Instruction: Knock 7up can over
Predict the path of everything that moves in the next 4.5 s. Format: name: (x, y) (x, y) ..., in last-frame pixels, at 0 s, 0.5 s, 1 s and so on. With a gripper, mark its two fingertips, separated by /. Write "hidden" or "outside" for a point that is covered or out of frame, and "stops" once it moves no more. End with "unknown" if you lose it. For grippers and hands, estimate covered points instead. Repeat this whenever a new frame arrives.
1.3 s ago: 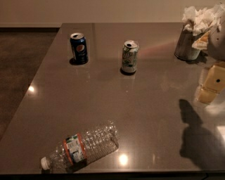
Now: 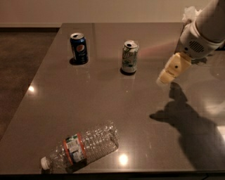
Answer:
white and green 7up can: (130, 57) (130, 57) (130, 57) (130, 57) (130, 57) (128, 55) (130, 49) (123, 48) (124, 59) (127, 69)
robot gripper with yellow fingers: (160, 84)/(183, 50) (138, 74)/(166, 46) (122, 70)/(153, 44) (116, 69)/(145, 44) (115, 65)/(138, 46) (118, 57)/(128, 47) (121, 49)/(130, 41) (114, 51)/(122, 42) (117, 65)/(122, 52) (122, 77)/(125, 63)

